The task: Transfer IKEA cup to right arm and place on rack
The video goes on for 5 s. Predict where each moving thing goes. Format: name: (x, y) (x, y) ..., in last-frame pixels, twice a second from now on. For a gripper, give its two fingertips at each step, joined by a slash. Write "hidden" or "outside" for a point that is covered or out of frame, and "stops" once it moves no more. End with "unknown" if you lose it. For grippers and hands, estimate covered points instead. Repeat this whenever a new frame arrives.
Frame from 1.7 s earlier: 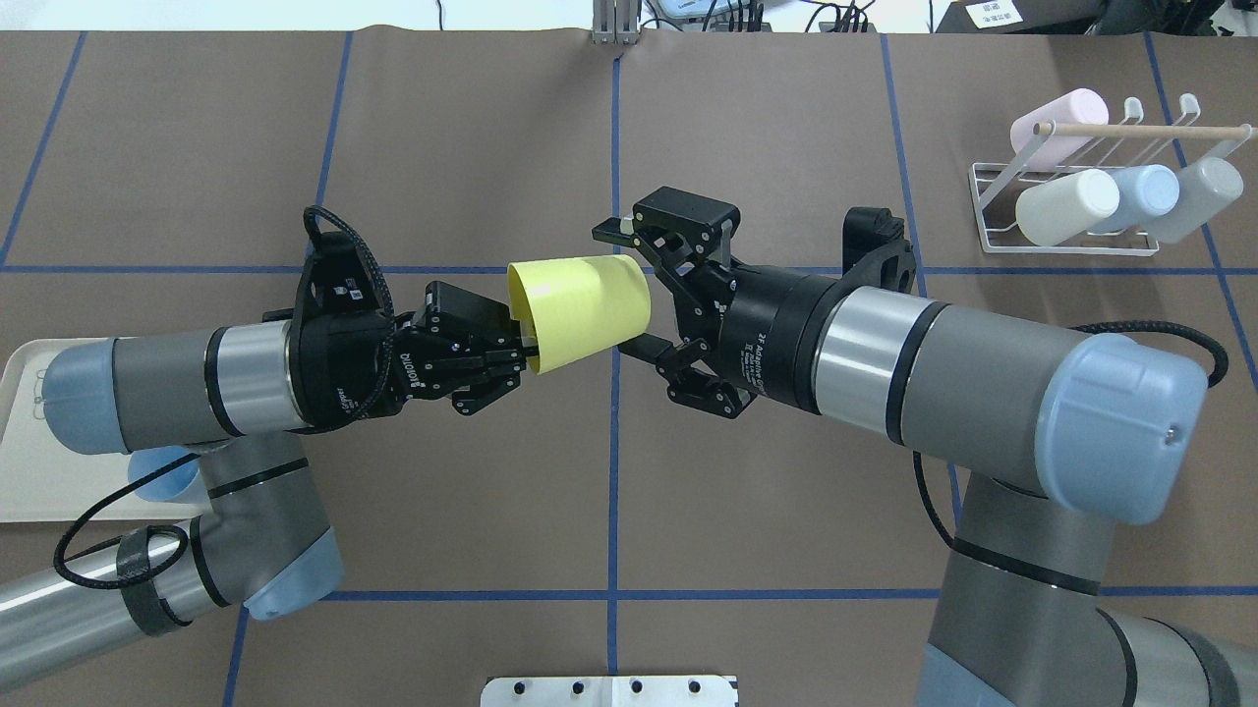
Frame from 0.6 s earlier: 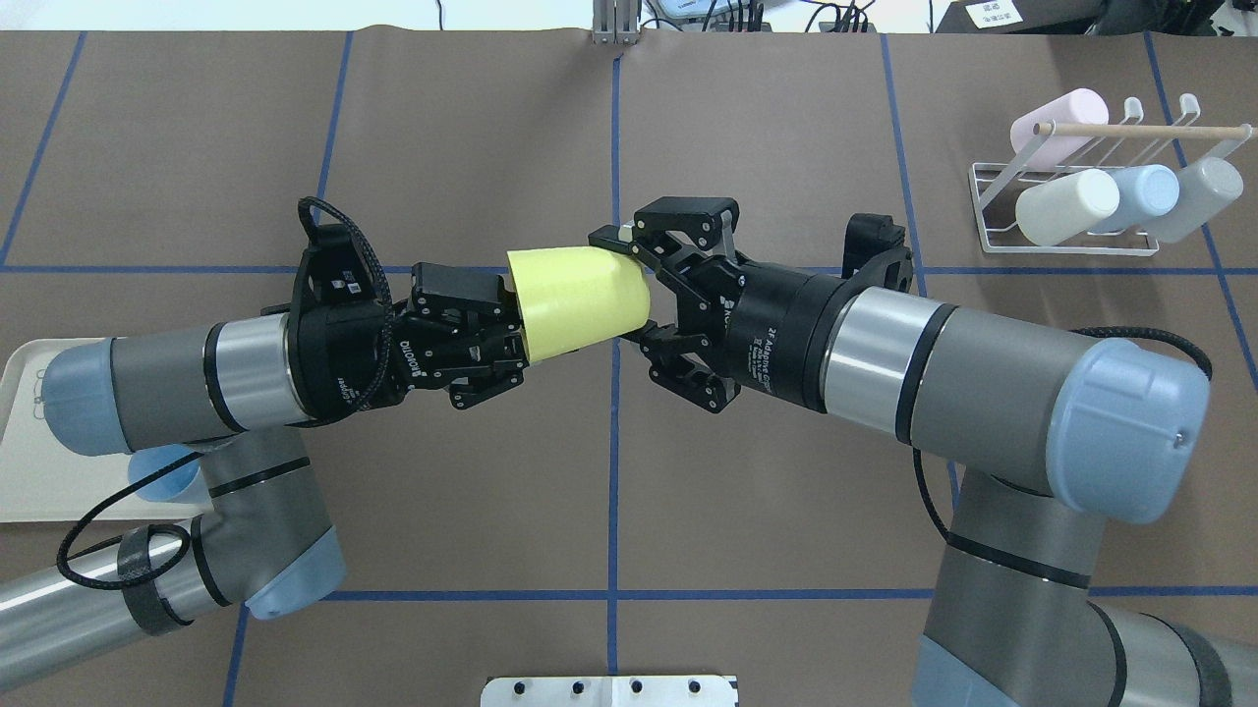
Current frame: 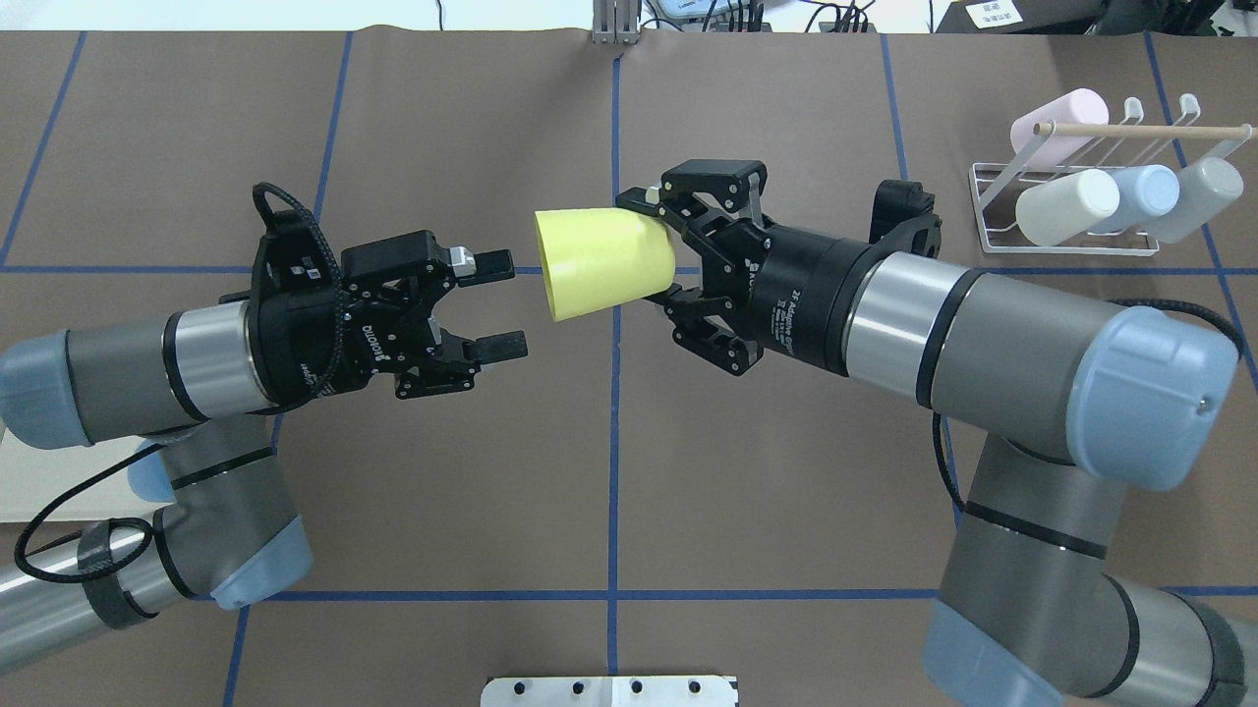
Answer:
yellow cup: (603, 261) (752, 152) (855, 88) (1052, 5) (1099, 2) (1132, 20) (1154, 58) (1158, 81) (1154, 92) (1150, 102) (1137, 116)
robot's left gripper: (527, 337)/(514, 266) (485, 303)/(490, 242) (471, 292)/(487, 239) (432, 299)/(460, 271) (403, 296)/(430, 272) (404, 292)/(431, 265) (405, 287)/(431, 256) stops
robot's right gripper: (624, 203)/(633, 278) (752, 94)/(776, 157) (907, 0)/(956, 37) outside outside outside (1161, 12)/(1218, 25) (1160, 31)/(1218, 44) (1153, 49)/(1210, 62) (1149, 61)/(1205, 74) (1130, 70)/(1188, 82)

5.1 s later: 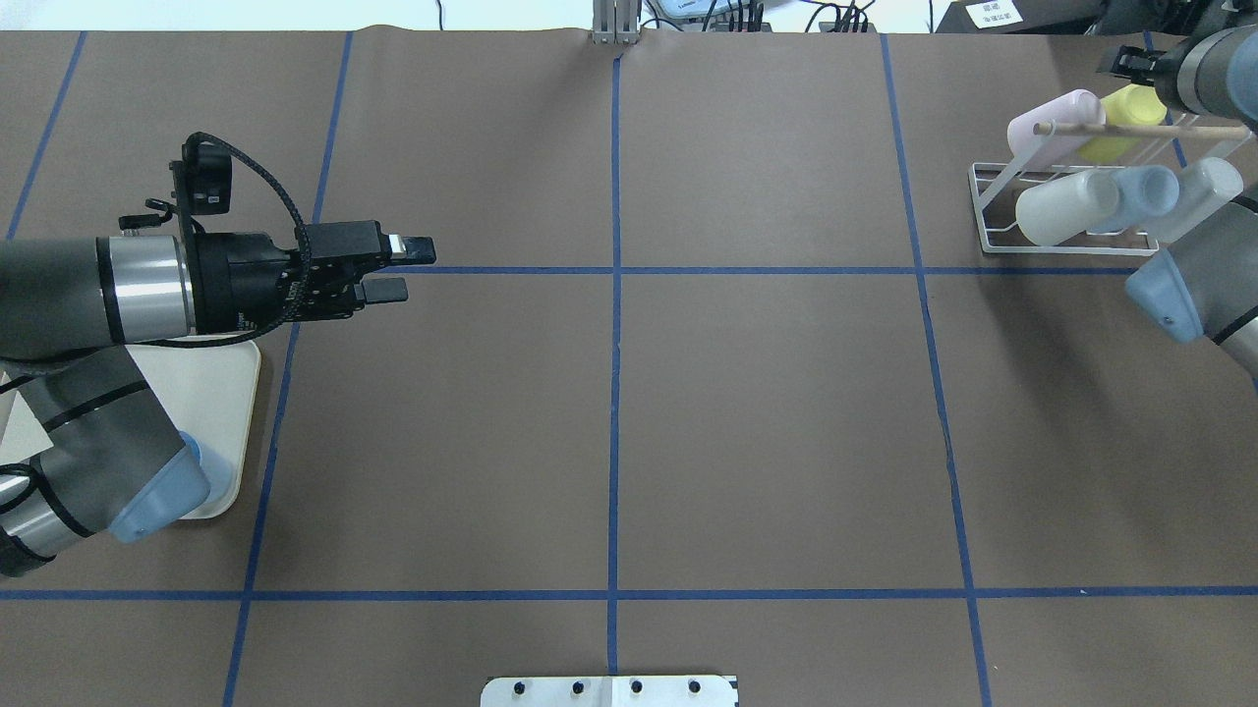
light blue cup: (179, 469) (179, 469) (179, 469) (179, 469) (179, 469) (179, 469) (179, 469) (179, 469) (180, 477) (188, 432) (235, 372)
robot's left gripper: (407, 286)/(433, 252) (384, 254)/(412, 218) (284, 183)/(326, 159) (181, 191)/(238, 186) (95, 232)/(162, 234) (79, 365)/(150, 365) (111, 455)/(182, 456) (116, 472)/(176, 473) (147, 478)/(150, 478) (143, 443)/(145, 442) (250, 339)/(252, 339)
robot's right gripper: (1123, 68)/(1187, 81) (1091, 51)/(1171, 67) (1059, 32)/(1140, 48) (993, 77)/(1074, 90) (949, 108)/(1030, 118) (908, 127)/(986, 142) (901, 133)/(978, 148) (899, 134)/(977, 149) (897, 133)/(974, 148) (889, 135)/(967, 151) (855, 149)/(929, 173)

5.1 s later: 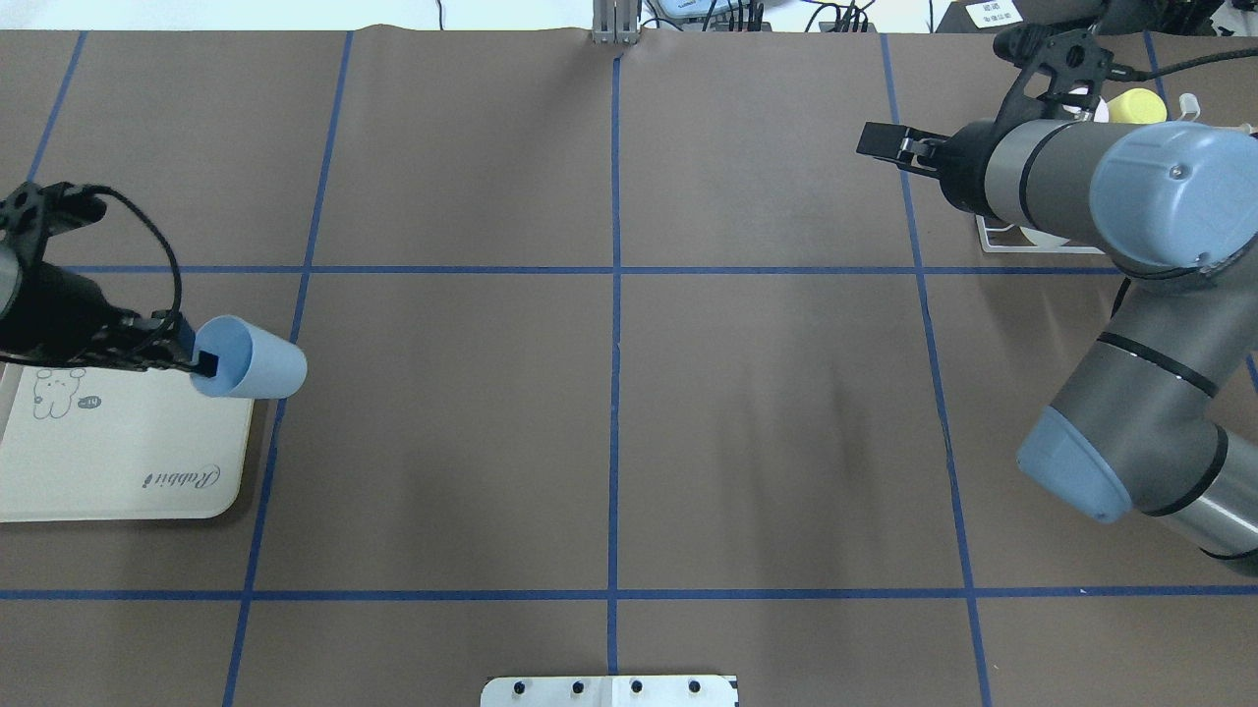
light blue cup: (248, 359) (434, 189) (497, 113) (540, 105) (548, 112) (554, 137) (564, 160) (573, 179) (579, 188) (588, 193) (592, 194)
robot's left gripper: (284, 315)/(286, 314) (403, 206)/(404, 204) (473, 146)/(474, 144) (524, 140)/(525, 138) (528, 150)/(528, 147) (532, 182)/(533, 180) (547, 215)/(547, 213) (551, 223)/(551, 221) (555, 227)/(555, 224) (565, 232)/(565, 229) (569, 234)/(569, 231)
robot's right gripper: (842, 152)/(914, 180) (782, 152)/(844, 201) (727, 129)/(765, 212) (662, 117)/(681, 219) (643, 105)/(652, 214) (627, 122)/(639, 231) (618, 129)/(632, 240) (616, 130)/(628, 241) stops

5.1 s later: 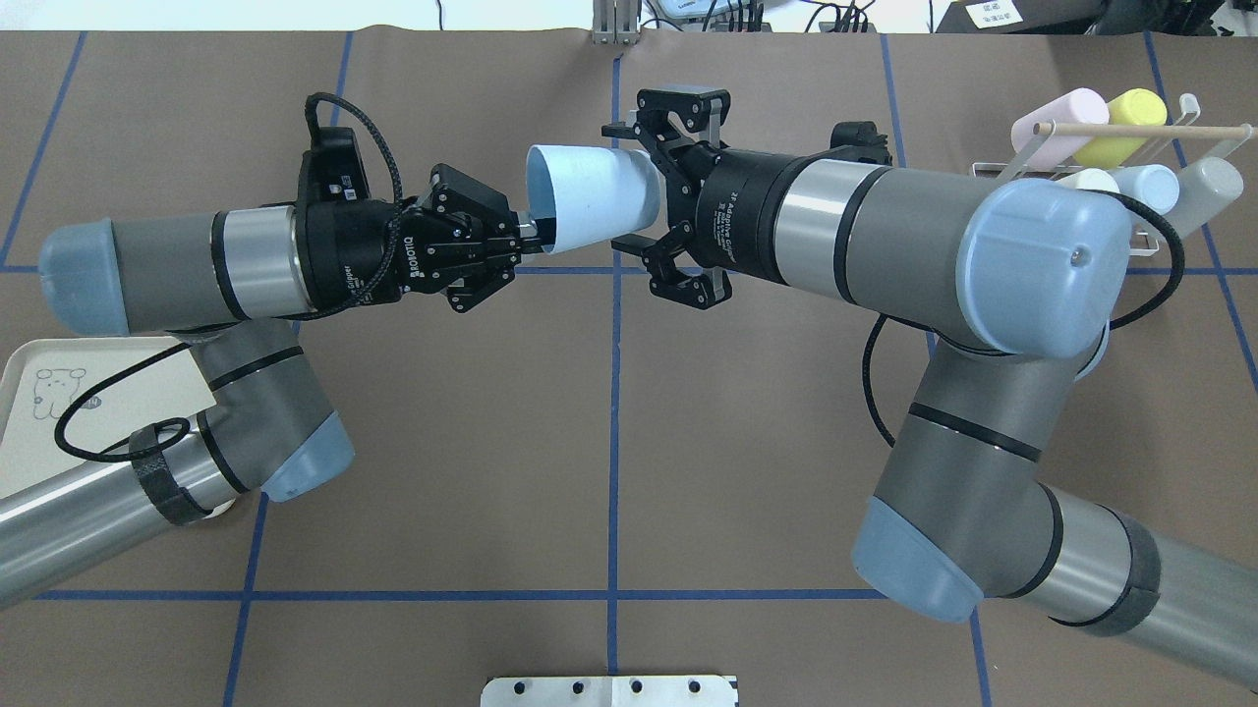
light blue cup: (592, 194) (588, 191) (661, 143) (739, 102) hidden hidden hidden (1201, 24) (1210, 40) (1206, 60) (1202, 81)
robot's left gripper: (570, 234)/(570, 231) (567, 246)/(568, 211) (516, 227)/(515, 148) (493, 194)/(501, 123) (485, 187)/(505, 123) (481, 188)/(502, 125) (483, 192)/(504, 130) (481, 193)/(502, 131) stops
robot's right gripper: (610, 139)/(618, 233) (605, 141)/(612, 221) (662, 85)/(673, 162) (805, 11)/(840, 69) outside outside outside outside outside (1223, 20)/outside (1215, 41)/outside

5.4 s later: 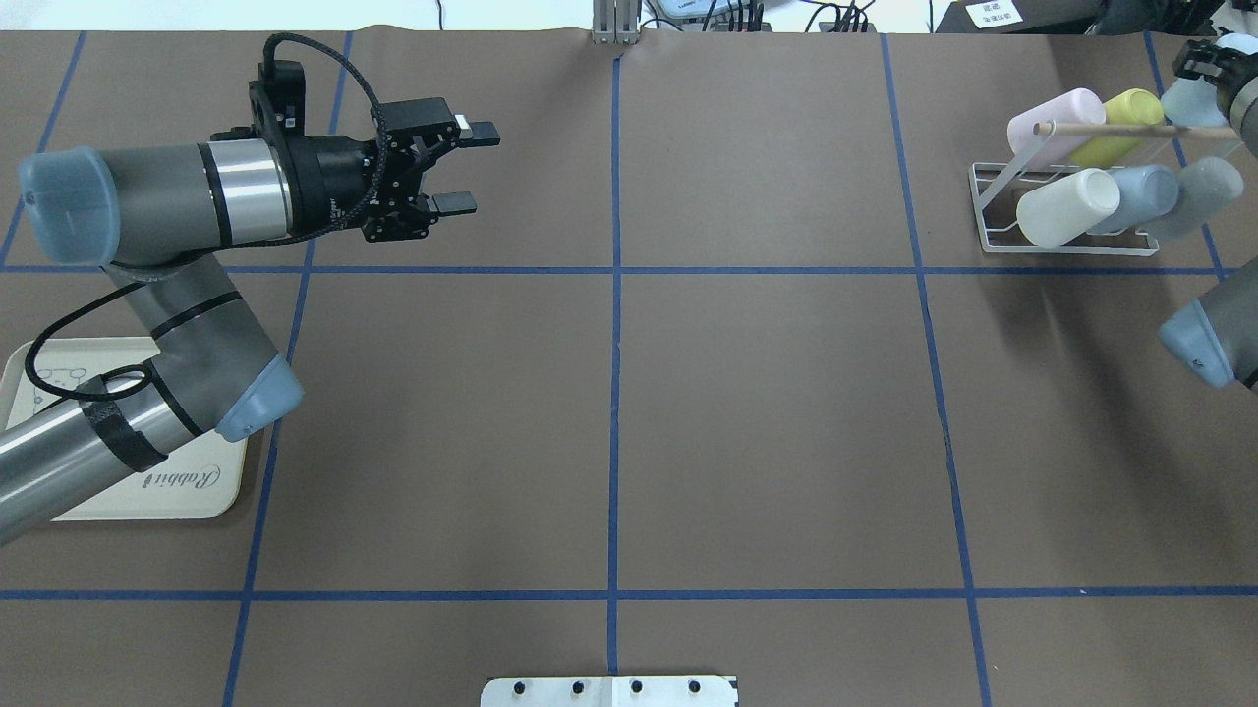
light blue cup: (1199, 96) (1187, 111) (1175, 126) stops
robot's left gripper: (474, 198)/(495, 137) (474, 198)/(495, 137) (474, 198)/(495, 137) (459, 186)/(480, 126) (314, 123)/(357, 92) (70, 68)/(136, 76) outside outside outside outside outside
robot's right gripper: (1204, 49)/outside (1201, 58)/outside (1196, 64)/outside (1172, 55)/(1253, 73) (1154, 45)/(1241, 48) outside outside outside outside outside outside

